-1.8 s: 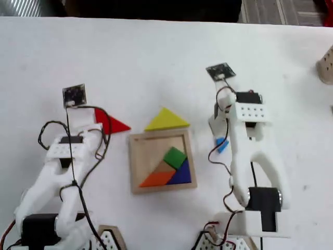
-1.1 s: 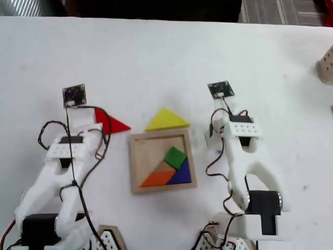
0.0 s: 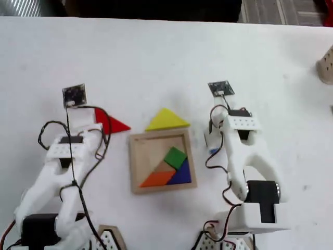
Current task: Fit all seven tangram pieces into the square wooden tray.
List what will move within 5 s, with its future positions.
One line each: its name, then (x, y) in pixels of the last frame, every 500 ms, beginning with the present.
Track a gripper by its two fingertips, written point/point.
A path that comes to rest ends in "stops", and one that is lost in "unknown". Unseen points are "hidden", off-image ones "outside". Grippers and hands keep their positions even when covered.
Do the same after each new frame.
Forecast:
small light blue triangle: (215, 149) (217, 145) (201, 147) (184, 148) (168, 149) (171, 155) (177, 161) (179, 160) (178, 155) (178, 155) hidden
left gripper: (86, 130)/(92, 129) (86, 130)/(92, 129) (86, 130)/(92, 129) (86, 130)/(92, 129) (86, 130)/(92, 129) (86, 130)/(92, 129) (86, 130)/(92, 129) (87, 130)/(94, 129) (117, 139)/(124, 139) (161, 154)/(169, 156) (170, 156)/(178, 159)
right gripper: (210, 150)/(221, 148) (212, 146)/(222, 144) (196, 147)/(206, 145) (179, 148)/(190, 146) (163, 149)/(174, 147) (166, 154)/(176, 151) (170, 162)/(180, 157) (179, 161)/(191, 155) (212, 153)/(226, 151) (229, 155)/(244, 156) (229, 155)/(244, 156)

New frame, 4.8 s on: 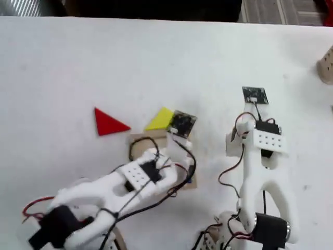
small light blue triangle: hidden hidden hidden (174, 146) (174, 145) (176, 148) (176, 148) (177, 144) (179, 142) (181, 140) (182, 140)
left gripper: (170, 157)/(178, 160) (169, 155)/(177, 158) (168, 154)/(176, 157) (160, 150)/(168, 153) (162, 149)/(170, 152) (166, 151)/(174, 153) (164, 152)/(172, 155) (161, 145)/(169, 147) (163, 144)/(171, 147) (164, 144)/(172, 146) (162, 142)/(170, 145)

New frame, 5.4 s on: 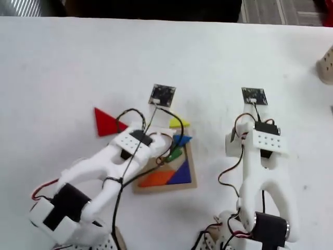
small light blue triangle: (182, 140) (182, 140) (182, 140) (183, 140) hidden hidden hidden hidden (189, 159) (191, 160) hidden
green square: (172, 153) (173, 154) (174, 155) (176, 156) (175, 160) (173, 164) (172, 168) (173, 168) (174, 169) stops
square wooden tray: (162, 161) (162, 161) (162, 161) (162, 161) (163, 163) (163, 165) (163, 166) (163, 166) (165, 167) stops
dark blue triangle: (181, 174) (181, 174) (181, 174) (181, 174) (180, 178) (180, 181) (179, 184) (179, 184) (180, 185) (182, 187) (182, 187)
left gripper: (160, 140)/(168, 143) (161, 140)/(169, 142) (163, 139)/(170, 142) (164, 139)/(172, 141) (167, 144)/(175, 147) (170, 149)/(178, 152) (173, 155)/(181, 158) (164, 153)/(172, 156) (162, 154)/(170, 156) (171, 155)/(179, 158) (169, 149)/(177, 151)

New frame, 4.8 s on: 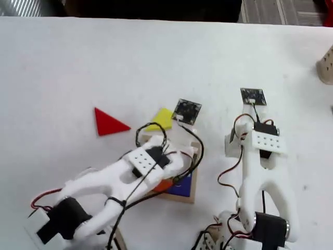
left gripper: (177, 154)/(185, 157) (157, 140)/(164, 142) (152, 154)/(161, 157) (149, 151)/(158, 154) (148, 148)/(157, 152) (148, 148)/(157, 152) (148, 148)/(157, 152) (148, 148)/(157, 152) (148, 148)/(157, 152) (160, 154)/(169, 158) (172, 160)/(180, 165)
right gripper: (228, 156)/(243, 156) (228, 155)/(243, 156) (222, 155)/(236, 155) (207, 148)/(221, 146) (188, 150)/(202, 146) (191, 149)/(204, 146) (193, 148)/(206, 145) (196, 148)/(209, 146) (203, 151)/(215, 149) (207, 151)/(219, 150) (210, 152)/(223, 151)

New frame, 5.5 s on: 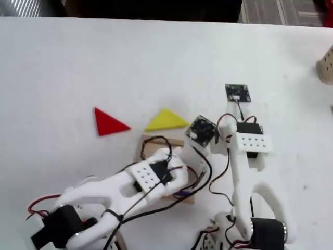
left gripper: (183, 166)/(191, 172) (184, 162)/(194, 168) (182, 158)/(197, 164) (177, 153)/(201, 162) (162, 152)/(178, 158) (155, 152)/(166, 156) (159, 154)/(169, 158) (164, 156)/(172, 159) (164, 155)/(172, 158) stops
right gripper: (214, 153)/(226, 153) (248, 152)/(260, 156) (268, 151)/(280, 157) (264, 150)/(276, 156) (262, 149)/(274, 155) stops

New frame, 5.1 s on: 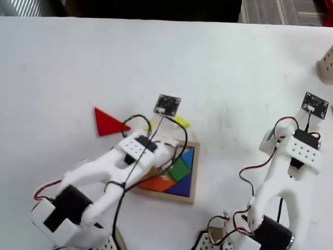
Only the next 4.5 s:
small brown triangle: (151, 169) hidden hidden hidden hidden hidden hidden (165, 175) stops
left gripper: (163, 153)/(171, 156) (148, 157)/(156, 161) (149, 167)/(158, 171) (155, 169)/(164, 174) (156, 169)/(165, 174) (151, 163)/(159, 167) (137, 148)/(145, 152) (122, 134)/(130, 136) (98, 126)/(110, 125) (67, 123)/(87, 116)
right gripper: (261, 149)/(273, 155) (260, 150)/(272, 155) (259, 150)/(271, 155) (259, 150)/(271, 155) (259, 150)/(271, 155) (259, 150)/(271, 155) (257, 150)/(269, 155) (256, 150)/(268, 155) (242, 147)/(254, 149) (220, 141)/(233, 141)

